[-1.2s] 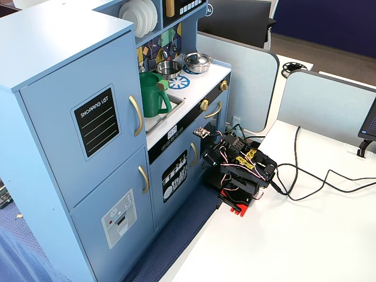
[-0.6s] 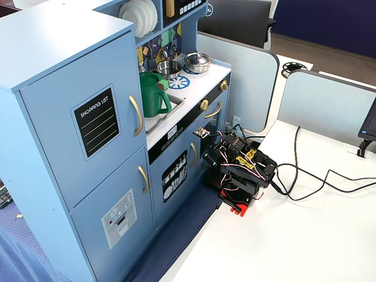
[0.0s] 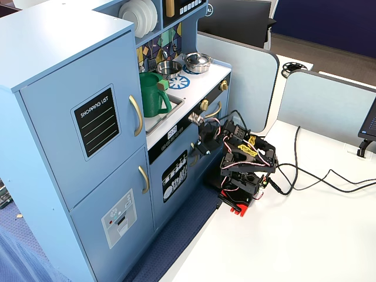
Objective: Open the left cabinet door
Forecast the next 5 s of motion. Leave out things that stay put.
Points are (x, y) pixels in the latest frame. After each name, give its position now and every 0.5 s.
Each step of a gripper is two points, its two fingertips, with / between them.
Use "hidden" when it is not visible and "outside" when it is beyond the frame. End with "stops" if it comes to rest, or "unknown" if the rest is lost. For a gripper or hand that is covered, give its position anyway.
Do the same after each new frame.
blue cabinet door with shopping list: (90, 118) (90, 118) (90, 118) (90, 118) (96, 121) (104, 125) (103, 124) (104, 125) (110, 133) (112, 137) (112, 137)
black robot gripper: (188, 155)/(190, 157) (160, 131)/(161, 135) (147, 118)/(147, 127) (143, 117)/(142, 129) (145, 128)/(146, 141) (152, 137)/(156, 150) (151, 123)/(153, 135) (152, 118)/(152, 129) (158, 140)/(162, 154) (166, 150)/(170, 163) (182, 158)/(185, 165)

